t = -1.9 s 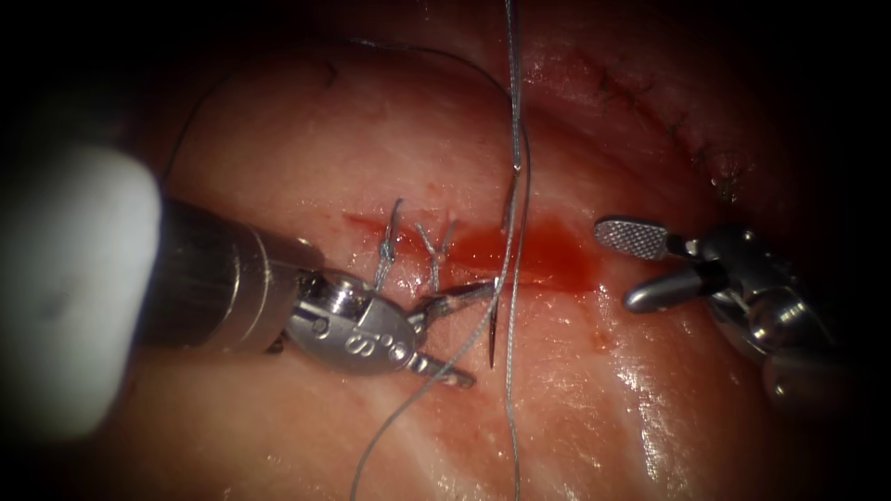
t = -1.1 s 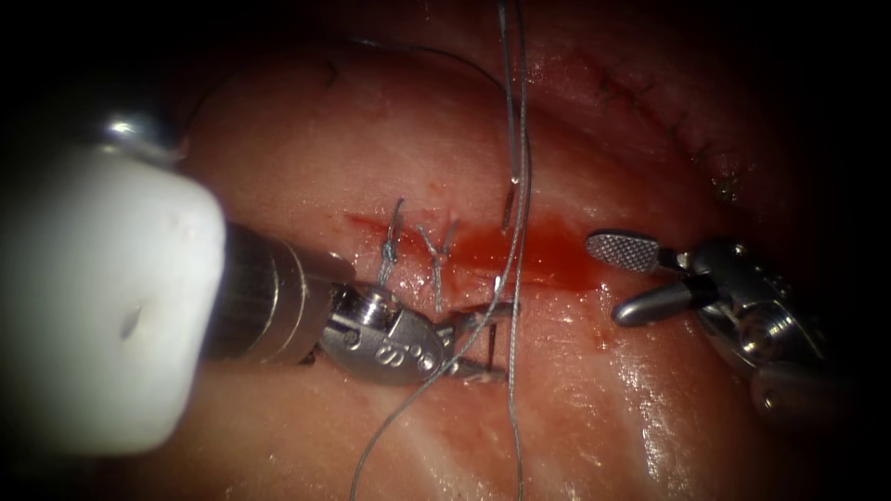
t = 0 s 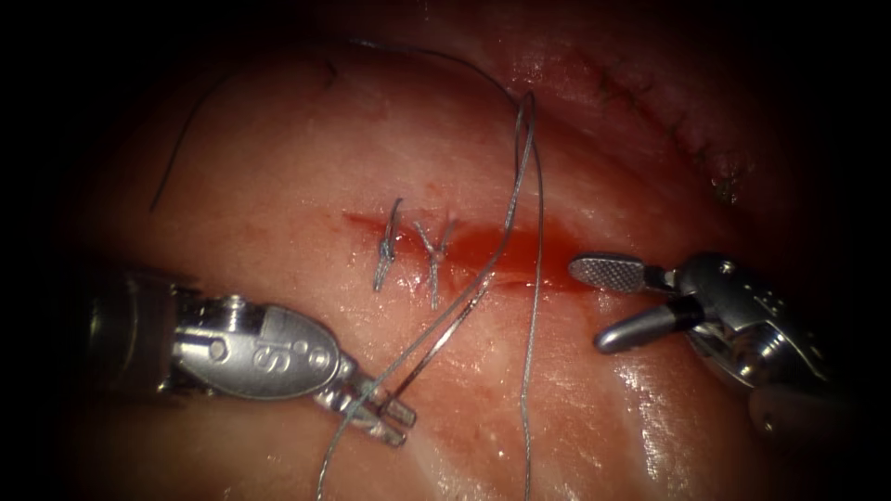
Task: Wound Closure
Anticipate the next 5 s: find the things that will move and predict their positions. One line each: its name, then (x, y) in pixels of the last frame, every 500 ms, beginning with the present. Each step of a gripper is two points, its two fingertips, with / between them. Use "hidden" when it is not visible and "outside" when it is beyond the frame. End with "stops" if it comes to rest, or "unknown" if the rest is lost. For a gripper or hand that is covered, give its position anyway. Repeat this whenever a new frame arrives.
curved suture needle: (436, 347) (315, 354) (430, 164) (530, 31) (524, 46) (510, 54) (482, 65) (465, 96) (461, 150) (470, 183) (480, 215)
gray suture thread: (487, 264) (418, 281) (418, 257) (475, 199) (490, 202) (530, 194) (564, 158) (570, 125) (568, 131) stops
left gripper: (412, 419)/(402, 440) (246, 394)/(231, 415) (388, 232)/(383, 262) (511, 96)/(512, 126) (501, 114)/(504, 144) (489, 123)/(491, 151) (459, 136)/(460, 166) (436, 178)/(437, 209) (429, 238)/(429, 267) (431, 270)/(431, 300) (434, 303)/(434, 333)
right gripper: (571, 267)/(597, 342) (525, 283)/(543, 365) (514, 287)/(533, 372) (505, 309)/(514, 404) (464, 331)/(459, 439) (500, 358)/(494, 436) (610, 383)/(604, 404) outside outside outside (575, 216)/(533, 308)

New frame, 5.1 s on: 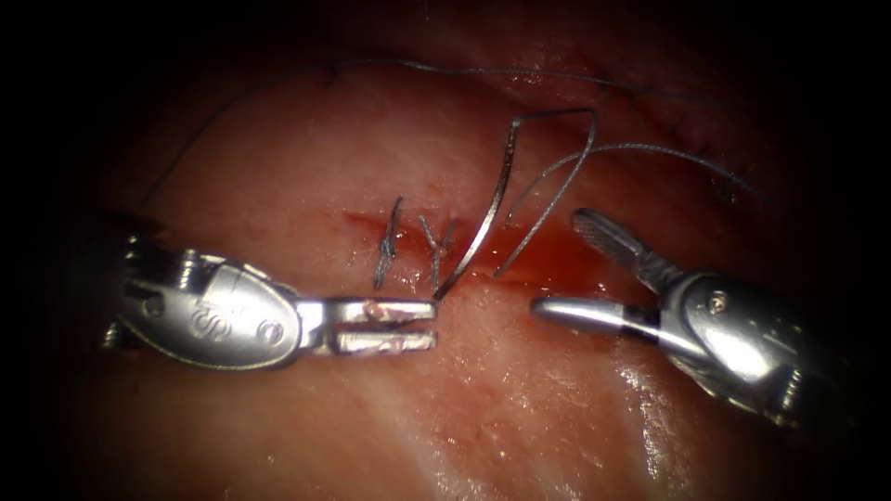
curved suture needle: (482, 221) (510, 244) (511, 244) (514, 249) (513, 250) (512, 250) (528, 252) (544, 253) (560, 255) (553, 260) (547, 265)
left gripper: (434, 309)/(434, 340) (465, 340)/(465, 369) (471, 338)/(471, 367) (475, 344)/(473, 373) (475, 346)/(474, 375) (476, 348)/(475, 377) (461, 327)/(445, 416) (446, 307)/(415, 455) (432, 287)/(386, 494) (459, 280)/(431, 416) (487, 274)/(476, 337)
right gripper: (575, 216)/(533, 308) (571, 189)/(525, 255) (536, 175)/(486, 242) (522, 173)/(476, 234) (523, 170)/(475, 231) (525, 168)/(475, 228) (534, 176)/(497, 222) (543, 183)/(520, 216) (551, 191)/(543, 210) (549, 183)/(540, 205) (547, 176)/(538, 200)

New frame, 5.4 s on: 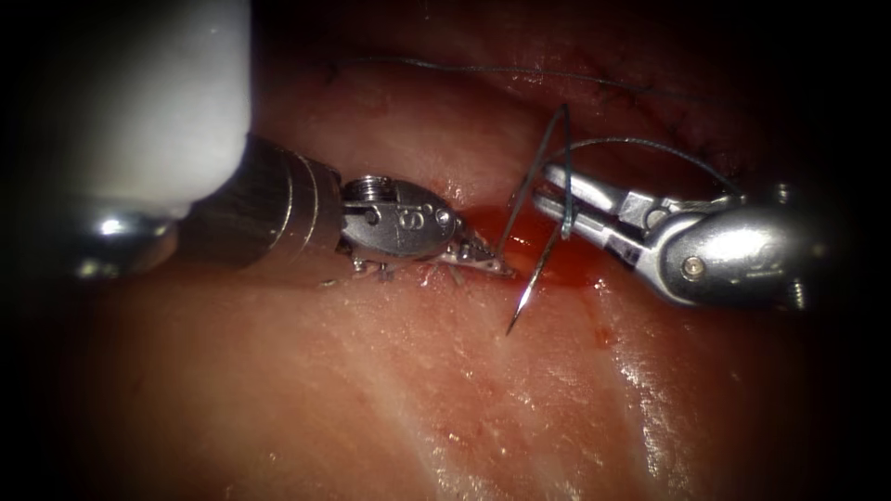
curved suture needle: (542, 269) (529, 254) (516, 240) (504, 225) (514, 225) (503, 245) (486, 261) (479, 279) (493, 277) (503, 269) (504, 263)
gray suture thread: (565, 135) (558, 135) (551, 135) (544, 135) (544, 142) (542, 149) (536, 154) (531, 161) (535, 155) (536, 146) (536, 141)
left gripper: (510, 269)/(512, 274) (500, 266)/(501, 272) (490, 264)/(490, 270) (480, 262)/(479, 269) (472, 289)/(468, 298) (469, 288)/(465, 295) (467, 289)/(463, 297) (453, 296)/(449, 304) (446, 320)/(442, 330) (455, 345)/(449, 355) (452, 360)/(447, 370)
right gripper: (546, 170)/(536, 196) (531, 161)/(522, 185) (517, 151)/(508, 174) (503, 142)/(494, 163) (511, 156)/(501, 178) (498, 186)/(490, 207) (483, 197)/(475, 218) (472, 217)/(463, 239) (483, 209)/(475, 231) (490, 190)/(482, 214) (492, 182)/(485, 207)

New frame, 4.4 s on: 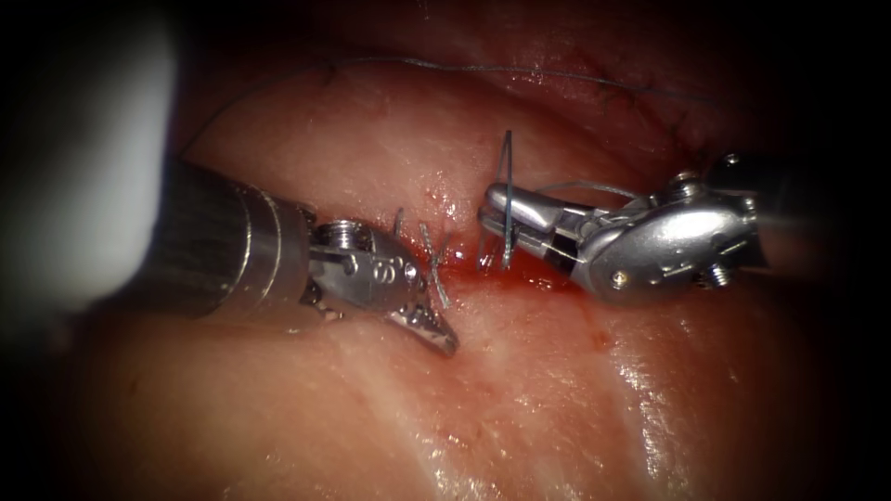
curved suture needle: (503, 270) (503, 264) (505, 260) (502, 253) (501, 251) (499, 246) (497, 244) (497, 241) (497, 239) stops
left gripper: (455, 342)/(450, 352) (453, 357)/(447, 367) (451, 366)/(445, 376) (459, 366)/(455, 376) (475, 368)/(471, 378) (477, 367)/(473, 376) (469, 362)/(465, 372) stops
right gripper: (490, 192)/(482, 216) (492, 183)/(484, 209) (491, 180)/(486, 207) (489, 171)/(485, 199) (488, 168)/(483, 195) (486, 161)/(483, 188) (484, 156)/(480, 184) (484, 150)/(482, 178) (484, 147)/(482, 175) (483, 141)/(481, 168) (481, 131)/(479, 157)

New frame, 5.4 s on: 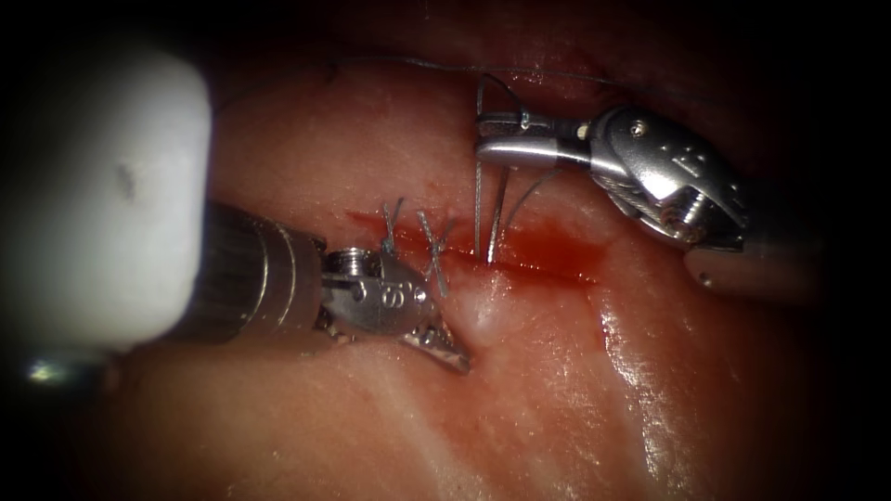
curved suture needle: (496, 230) (492, 244) (484, 280) (474, 339) (477, 345) (484, 325) (490, 304) (496, 289) (497, 292) (494, 299) (490, 352)
gray suture thread: (530, 131) (527, 133) (522, 139) (515, 146) (515, 146) (517, 147) (519, 148) (520, 150) (518, 155) (517, 159) (520, 167)
left gripper: (468, 362)/(464, 372) (467, 362)/(463, 372) (465, 362)/(460, 373) (462, 363)/(457, 374) (465, 359)/(459, 374) (482, 338)/(468, 377) (498, 316)/(478, 380) (512, 305)/(490, 382) (520, 333)/(508, 376) (517, 351)/(512, 376) (512, 397)/(504, 421)
right gripper: (479, 124)/(477, 147) (469, 147)/(468, 171) (454, 195)/(453, 218) (436, 262)/(435, 291) (443, 258)/(448, 323) (484, 258)/(489, 325) (526, 258)/(530, 327) (559, 259)/(562, 329) (557, 261)/(561, 329) (558, 263)/(563, 332) (564, 268)/(569, 337)

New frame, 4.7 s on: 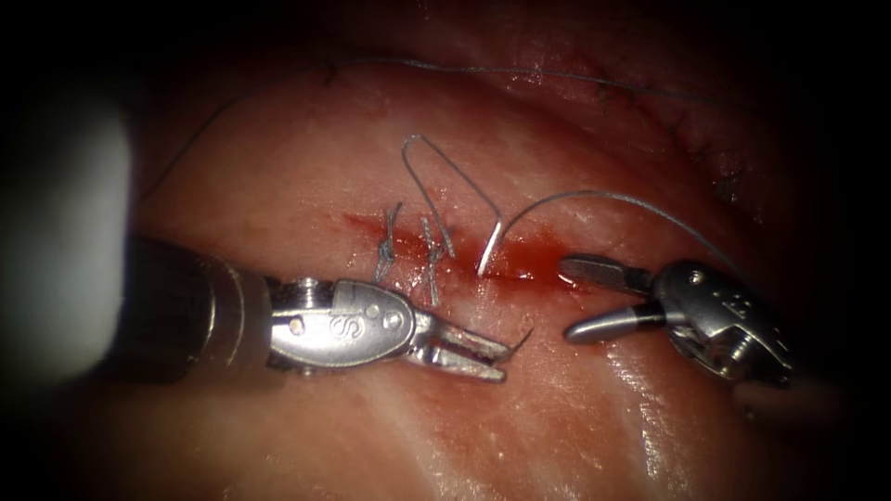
curved suture needle: (490, 305) (490, 393) (453, 204) (414, 34) (362, 24) (376, 27) (385, 48) (376, 134) (363, 234) (319, 199) (276, 165)
gray suture thread: (517, 160) (524, 174) (520, 162) (511, 148) (501, 146) (500, 148) (501, 162) (500, 209) (481, 268) (483, 239) (486, 209)
left gripper: (508, 354)/(503, 379) (516, 434)/(505, 458) (494, 243)/(488, 277) (436, 39)/(428, 72) (364, 37)/(361, 67) (377, 40)/(373, 69) (383, 68)/(380, 98) (370, 169)/(367, 200) (351, 273)/(347, 300) (310, 235)/(307, 263) (269, 197)/(266, 225)
right gripper: (561, 264)/(567, 334) (567, 271)/(570, 340) (579, 289)/(583, 367) (536, 275)/(514, 360) (499, 261)/(467, 339) (481, 275)/(457, 336) (476, 311)/(471, 325) (508, 355)/(503, 370) outside outside outside

